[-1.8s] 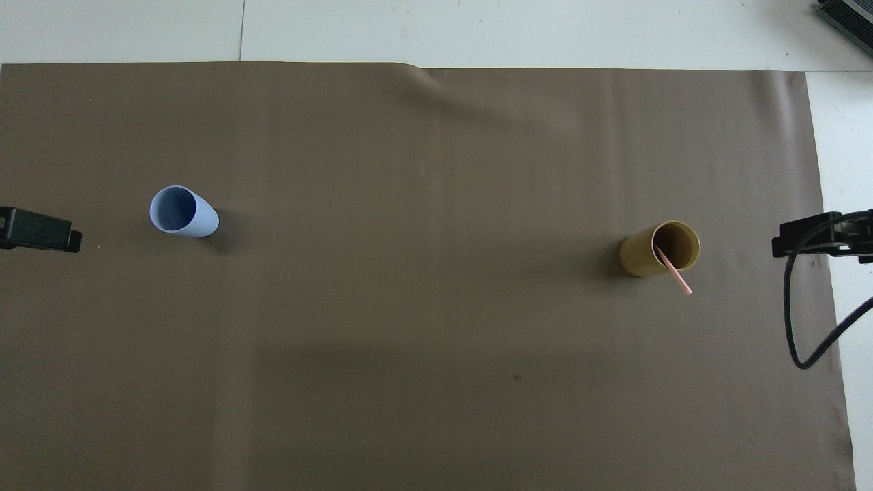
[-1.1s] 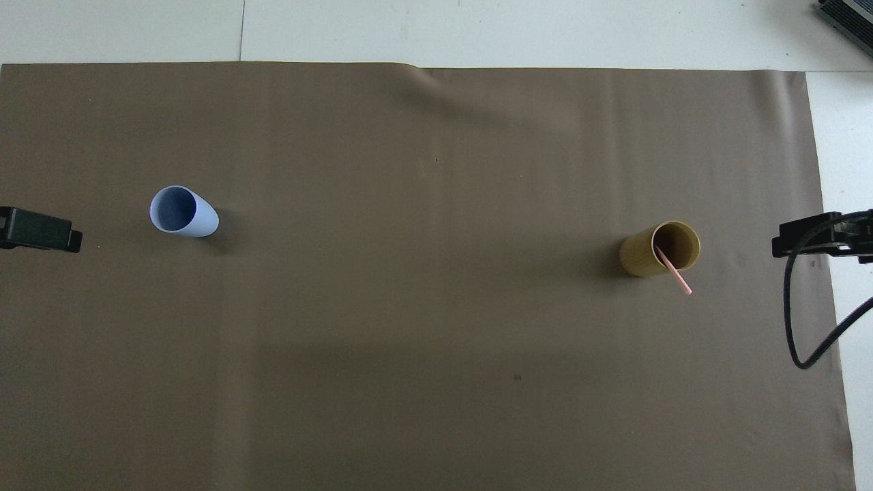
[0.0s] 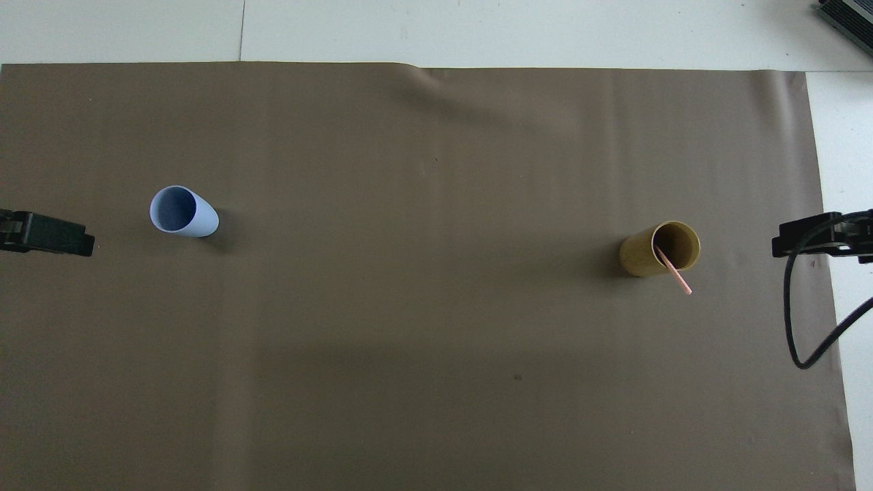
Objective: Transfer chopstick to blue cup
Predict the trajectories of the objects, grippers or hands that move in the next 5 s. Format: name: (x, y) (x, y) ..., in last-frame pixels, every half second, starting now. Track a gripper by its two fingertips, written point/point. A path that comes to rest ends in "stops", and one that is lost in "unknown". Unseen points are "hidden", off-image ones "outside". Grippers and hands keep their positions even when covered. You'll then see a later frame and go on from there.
blue cup: (184, 211) (184, 211) (184, 211) (184, 211) (184, 211) (184, 211) (184, 211) (184, 211) (184, 211) (184, 219) (193, 228)
robot's left gripper: (82, 243)/outside (82, 244)/outside (84, 245)/(1, 237) (85, 244)/(1, 236) (88, 219)/(7, 213) (127, 203)/(61, 202) (161, 191)/(106, 192) (175, 208)/(123, 210) (174, 216)/(126, 218) (159, 223)/(154, 224) (168, 231)/(165, 232)

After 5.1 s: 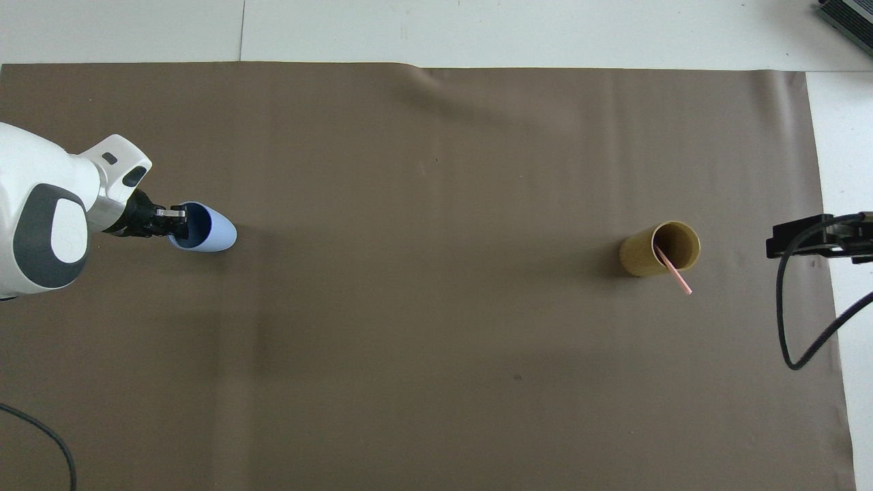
blue cup: (202, 228) (288, 234) (367, 251) (404, 265) (413, 274) stops
robot's left gripper: (179, 230)/(176, 231) (268, 232)/(265, 232) (355, 257)/(352, 257) (389, 271)/(386, 271) (393, 276)/(390, 277) (406, 276)/(374, 279) (404, 264)/(351, 271) (274, 227)/(209, 228) (149, 205)/(76, 192) (121, 240)/(44, 219) (112, 239)/(32, 214)
robot's right gripper: (854, 254)/(773, 249) (852, 255)/(772, 250) (851, 256)/(772, 251) (849, 258)/(770, 252) (850, 258)/(771, 253) (855, 259)/(776, 253) (839, 263)/(763, 256) (751, 280)/(691, 259) (711, 274)/(661, 250) (713, 293)/(664, 266) (703, 293)/(661, 272)

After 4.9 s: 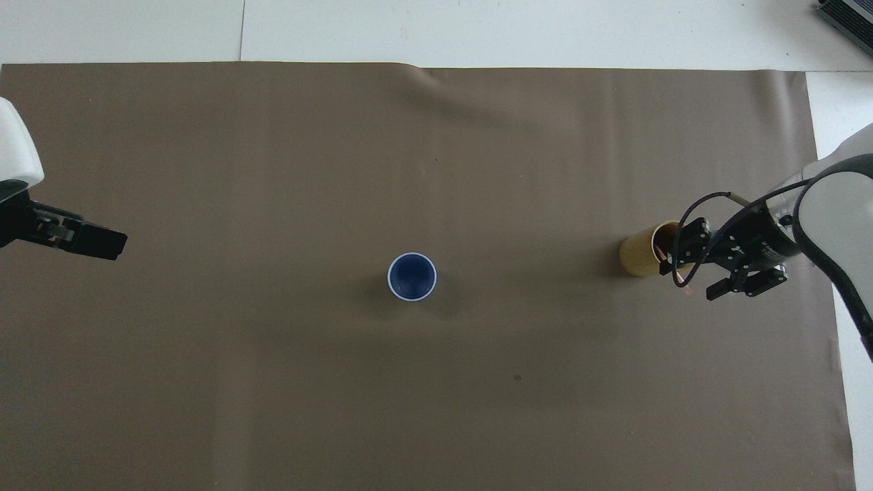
pink chopstick: (670, 266) (670, 266) (667, 260) (665, 254) (687, 249) (693, 252) (599, 251) (454, 261) (403, 275) (404, 279) (399, 283)
tan cylindrical holder: (660, 250) (660, 250) (652, 245) (644, 241) (648, 233) (648, 233) hidden hidden hidden hidden hidden
robot's left gripper: (115, 241)/(35, 216) (106, 239)/(26, 214) (103, 236)/(21, 215) (106, 234)/(24, 215) (114, 234)/(32, 214) (115, 237)/(33, 217) (114, 237)/(34, 219) (97, 235)/(16, 220) (92, 235)/(10, 220) (95, 241)/(13, 230) (99, 243)/(17, 236)
robot's right gripper: (706, 293)/(662, 270) (683, 288)/(670, 282) (678, 287)/(674, 285) (691, 280)/(686, 278) (705, 276)/(701, 274) (682, 289)/(677, 285) (508, 272)/(505, 267) (398, 274)/(396, 268) (385, 286)/(383, 280) (392, 288)/(391, 283) (386, 292)/(383, 283)

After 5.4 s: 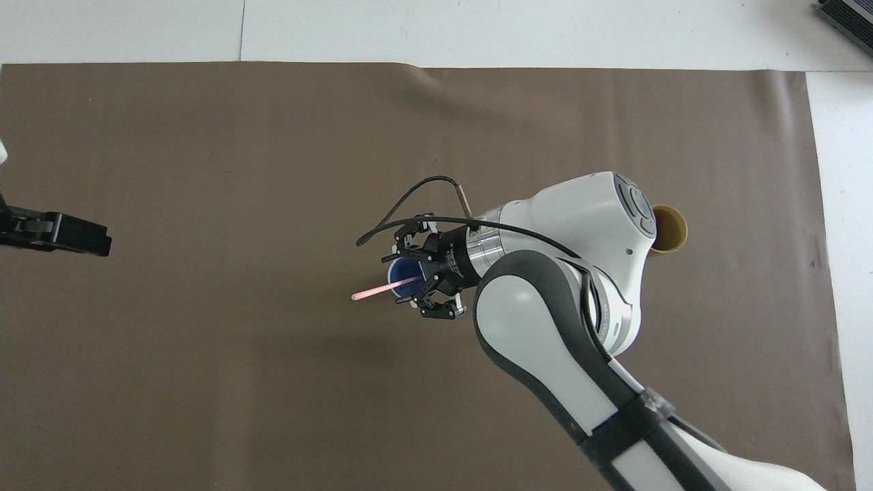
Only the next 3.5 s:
robot's right gripper: (409, 294)/(392, 253) (508, 240)/(462, 204) (614, 214)/(553, 193) (730, 223)/(654, 205) (843, 239)/(760, 219) (867, 251)/(786, 234) (857, 251)/(777, 236) (857, 251)/(777, 236)

